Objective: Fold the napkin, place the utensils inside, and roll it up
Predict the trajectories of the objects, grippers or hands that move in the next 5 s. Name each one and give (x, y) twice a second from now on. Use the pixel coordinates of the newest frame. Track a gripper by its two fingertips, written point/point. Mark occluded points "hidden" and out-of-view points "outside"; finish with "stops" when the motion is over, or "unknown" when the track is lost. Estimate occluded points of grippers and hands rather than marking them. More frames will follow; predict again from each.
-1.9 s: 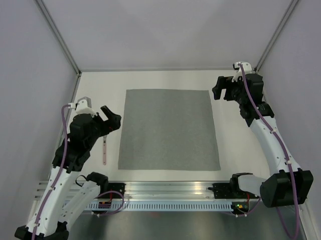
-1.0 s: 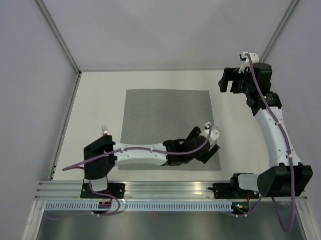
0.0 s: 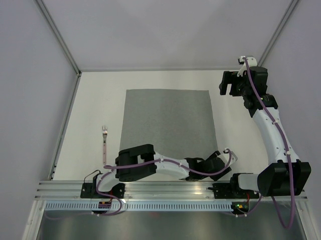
gray cloth napkin: (169, 130) (169, 130) (167, 128) (165, 127) (159, 122) (155, 120) (154, 118) (153, 117) (153, 116) stops
robot's left gripper: (217, 163)/(223, 172) (219, 166)/(220, 167) (220, 161)/(220, 161) (200, 125)/(200, 125) (173, 105)/(173, 105) (160, 94)/(160, 94) (151, 90)/(151, 90) (144, 88)/(144, 88) (140, 83)/(140, 83) (137, 83)/(137, 83) (136, 83)/(136, 83)
robot's right gripper: (221, 86)/(238, 85) (221, 86)/(239, 85) (221, 86)/(239, 85) (220, 87)/(237, 86) (214, 94)/(230, 92) (213, 95)/(228, 93) (211, 96)/(227, 94) (210, 97)/(225, 95) stops

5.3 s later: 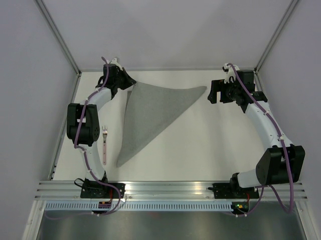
pink-handled fork: (105, 145) (105, 145) (105, 145) (105, 145) (105, 145) (105, 145) (105, 139) (105, 124) (122, 109) (155, 108) (165, 118)
robot's left gripper: (135, 82)/(135, 82) (134, 85)/(137, 83) (123, 95)/(132, 89) (105, 131)/(114, 123) (101, 147)/(109, 139) (102, 148)/(107, 144) (103, 139)/(105, 138) (103, 129)/(103, 129) (114, 99)/(114, 99) (164, 105)/(164, 105) (169, 116)/(169, 116)
robot's right gripper: (209, 97)/(224, 95) (208, 98)/(223, 96) (208, 99)/(223, 96) (203, 101)/(217, 98) (202, 102)/(216, 99) (202, 102)/(216, 99) (202, 101)/(216, 99) stops

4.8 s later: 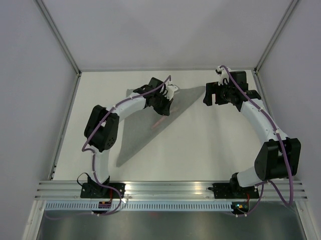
pink-handled fork: (165, 117) (165, 120) (164, 122) stops
robot's left gripper: (168, 114)/(168, 114) (168, 119)/(168, 119) (167, 120)/(167, 120) (166, 119)/(166, 119) (167, 121)/(167, 121) (167, 121)/(168, 122) (165, 119)/(171, 123) (133, 85)/(144, 85) (106, 83)/(118, 79) (100, 88)/(113, 83) (100, 88)/(114, 83)
robot's right gripper: (204, 101)/(218, 98) (204, 100)/(219, 98) (204, 100)/(219, 97) (204, 100)/(219, 97) (204, 100)/(219, 97) (204, 100)/(219, 97) (204, 100)/(219, 97) (187, 108)/(199, 101) (145, 162)/(144, 145) (126, 172)/(123, 156) (119, 170)/(116, 155)

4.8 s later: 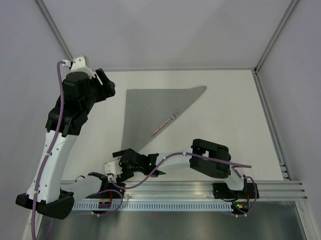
gray cloth napkin: (151, 116) (151, 116) (151, 116) (152, 114) (153, 113) (155, 110) (157, 108) stops
robot's left gripper: (100, 88)/(113, 83) (101, 88)/(114, 84) (103, 89)/(116, 85) (105, 88)/(118, 84) (112, 86)/(125, 83) (117, 84)/(129, 81) (121, 84)/(133, 81) (124, 84)/(135, 81) (126, 83)/(137, 80) (126, 85)/(138, 83) (127, 86)/(138, 83)
robot's right gripper: (121, 170)/(118, 155) (118, 168)/(116, 156) (116, 160)/(116, 160) (117, 149)/(117, 149) (134, 124)/(134, 124) (155, 110)/(155, 110) (169, 105)/(169, 105) (175, 105)/(175, 105) (177, 105)/(178, 105) (178, 105)/(178, 105) (177, 104)/(184, 99)

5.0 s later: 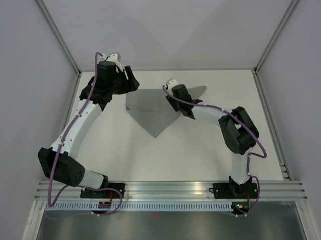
robot's left gripper: (127, 86)/(138, 84) (129, 86)/(140, 83) (130, 86)/(141, 84) (130, 86)/(141, 84) (130, 87)/(141, 85) (130, 87)/(141, 85) (130, 92)/(141, 90) (132, 93)/(142, 91) (140, 102)/(145, 100) (160, 116)/(160, 116) (180, 112)/(180, 112)
robot's right gripper: (177, 103)/(184, 98) (202, 82)/(211, 82) (200, 90)/(207, 93) (200, 88)/(205, 91) (205, 90)/(205, 90) (199, 87)/(199, 87) (181, 89)/(181, 89) (167, 101)/(167, 101) (168, 96)/(168, 96) (169, 94)/(169, 94) (170, 91)/(170, 91)

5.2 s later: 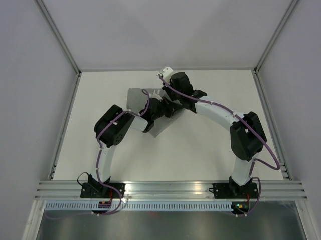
robot's left gripper: (183, 107)/(183, 107) (180, 111)/(180, 111) (180, 110)/(180, 110) (178, 108)/(179, 108) (158, 118)/(158, 118) (145, 122)/(145, 122) (145, 122)/(145, 122) (144, 123)/(147, 121) (142, 116)/(148, 113) (158, 109)/(166, 110) (171, 115)/(178, 119)
robot's right gripper: (170, 90)/(170, 90) (170, 91)/(170, 91) (168, 90)/(168, 90) (168, 91)/(168, 91) (167, 92)/(167, 92) (162, 106)/(162, 106) (159, 120)/(159, 120) (156, 125)/(160, 121) (156, 123)/(162, 117) (190, 98)/(197, 95) (198, 97)/(204, 95)

